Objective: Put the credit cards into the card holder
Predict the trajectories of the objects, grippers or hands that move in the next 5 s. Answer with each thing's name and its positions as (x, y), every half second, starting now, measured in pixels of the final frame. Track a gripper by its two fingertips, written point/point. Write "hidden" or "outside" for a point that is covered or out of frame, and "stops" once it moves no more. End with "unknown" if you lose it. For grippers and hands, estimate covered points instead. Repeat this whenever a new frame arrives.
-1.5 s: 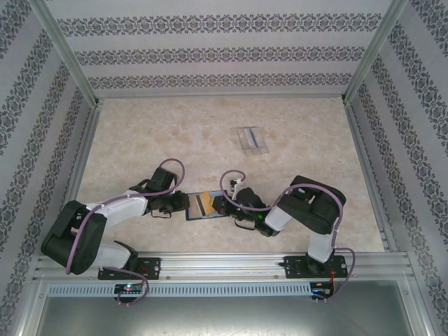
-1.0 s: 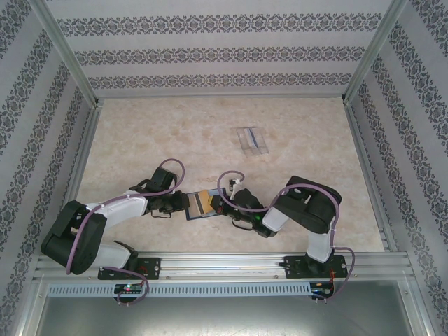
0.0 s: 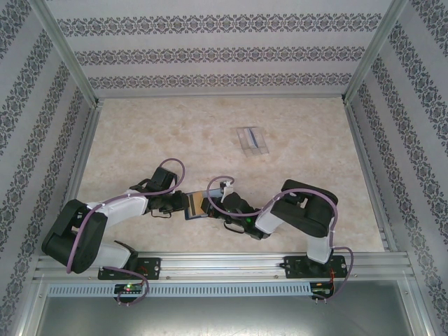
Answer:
robot's left gripper: (183, 207)/(188, 206) (183, 207)/(188, 206) (183, 207)/(188, 206) (183, 207)/(189, 206) (183, 207)/(189, 205) (183, 207)/(189, 205) (183, 207)/(189, 205) (183, 207)/(189, 206) (183, 207)/(189, 206) (183, 206)/(189, 205) (173, 201)/(179, 200)
robot's right gripper: (202, 201)/(204, 202) (206, 205)/(206, 205) (202, 205)/(202, 205) (209, 203)/(210, 203) (212, 194)/(221, 193) (212, 212)/(222, 213) (213, 213)/(219, 214) (212, 212)/(217, 212) (211, 207)/(217, 209) (212, 206)/(212, 206) (195, 205)/(201, 205)

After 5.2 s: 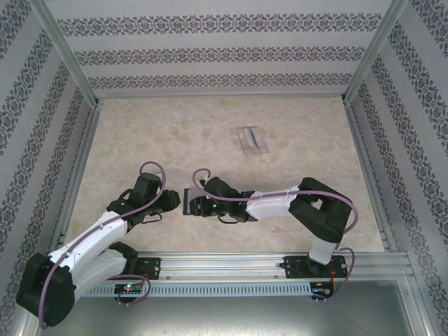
clear plastic card stand: (252, 141) (252, 141) (252, 141) (252, 141) (252, 141) (252, 141) (252, 141) (252, 141) (254, 140) (258, 140) (261, 139)
robot's left gripper: (172, 200)/(178, 198) (178, 197)/(186, 195) (167, 176)/(186, 174) (168, 174)/(188, 174) stops
robot's right gripper: (191, 207)/(198, 207) (206, 183)/(219, 181) (243, 144)/(268, 143) (244, 134)/(263, 130) (247, 139)/(266, 134) (248, 136)/(267, 130) (249, 137)/(268, 130) (246, 138)/(265, 131) (251, 137)/(270, 130) (258, 134)/(276, 124) (259, 135)/(272, 128)

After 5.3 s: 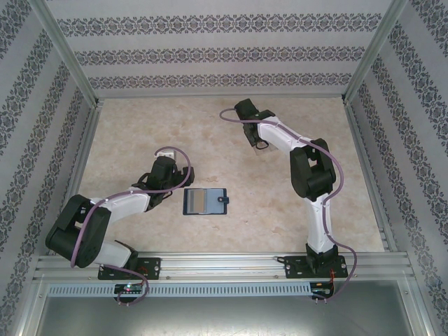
orange card with black stripe: hidden hidden (260, 139) (260, 139) hidden hidden (220, 178) (212, 196) (208, 199) stops
robot's left gripper: (168, 172)/(189, 171) (168, 171)/(189, 170) (168, 172)/(189, 171) (167, 172)/(188, 171) (167, 172)/(187, 170) (167, 174)/(189, 172) (172, 198)/(189, 195) (174, 205)/(188, 202) (174, 205)/(186, 203) stops
robot's right gripper: (259, 138)/(273, 130) (259, 137)/(274, 129) (260, 132)/(271, 127) (261, 133)/(264, 132) (263, 134)/(263, 134) (257, 139)/(257, 139) (220, 175)/(220, 175) (217, 195)/(217, 195) (213, 198)/(213, 198) stops

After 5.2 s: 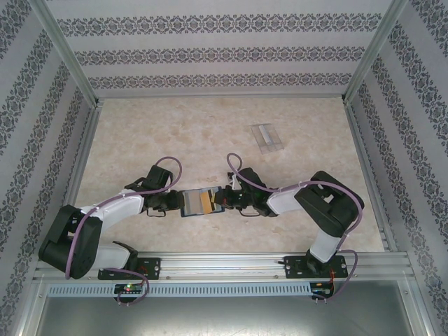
orange card with black stripe: (208, 202) (202, 200) (200, 200) (199, 200) (196, 200) (193, 200) (189, 201) (185, 201) (186, 202) (190, 205) (193, 208)
robot's left gripper: (175, 205)/(183, 203) (176, 204)/(181, 203) (170, 200)/(178, 198) (168, 206)/(175, 204) stops
robot's right gripper: (213, 200)/(213, 200) (206, 198)/(206, 198) (204, 196)/(204, 196) (203, 197)/(203, 197) (202, 197)/(202, 197) (198, 197)/(198, 197) (197, 194)/(197, 194) (190, 200)/(190, 200) (191, 199)/(193, 200) (192, 201)/(197, 203) (197, 203)/(201, 205)

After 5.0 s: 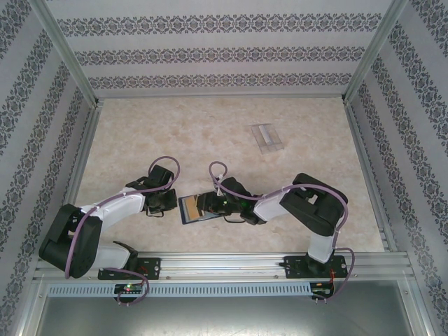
dark blue card holder: (201, 207) (205, 210) (211, 211) (214, 212) (214, 213) (212, 213) (213, 214) (214, 214) (217, 212) (221, 211) (221, 211)
orange card with black stripe: (193, 208) (197, 211) (203, 212) (206, 215) hidden (204, 218) (204, 217) (206, 217) (209, 216) stops
robot's left gripper: (172, 205)/(173, 205) (172, 205)/(173, 205) (178, 205)/(181, 204) (180, 203)/(182, 203) (178, 205)/(180, 205) (179, 207)/(181, 206) (185, 213)/(193, 211) (186, 217)/(194, 215) (186, 217)/(194, 215) (187, 217)/(197, 214) (187, 217)/(199, 213)
robot's right gripper: (196, 203)/(201, 205) (201, 208)/(206, 209) (203, 208)/(213, 209) (200, 214)/(216, 212) (200, 221)/(216, 215) (196, 219)/(213, 212) (223, 207)/(238, 200) (225, 210)/(239, 203) (232, 204)/(239, 201) (234, 200)/(235, 199) (239, 202)/(239, 202)

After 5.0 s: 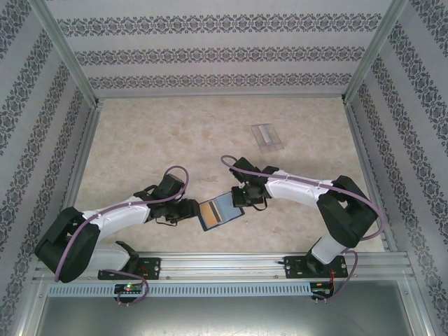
dark blue card holder: (221, 211) (211, 213) (214, 209) (218, 209) (228, 208) (235, 207) (236, 206) (236, 205) (236, 205) (239, 205) (242, 204)
orange card with black stripe: (211, 213) (201, 214) (207, 209) (213, 207) hidden hidden hidden hidden hidden hidden hidden
robot's left gripper: (188, 217)/(199, 213) (189, 216)/(198, 213) (200, 203)/(209, 200) (206, 207)/(215, 205) (220, 206)/(233, 206) (227, 204)/(238, 206) (228, 202)/(240, 208) (223, 204)/(235, 215) (213, 199)/(219, 204) (219, 198)/(227, 204) (232, 197)/(242, 204)
robot's right gripper: (239, 202)/(239, 202) (227, 208)/(227, 208) (220, 208)/(220, 208) (224, 210)/(225, 210) (238, 205)/(238, 206) (243, 205)/(243, 205) (245, 204)/(245, 205) (250, 200)/(250, 200) (249, 201)/(249, 201) (247, 200)/(247, 200) (250, 197)/(250, 197)

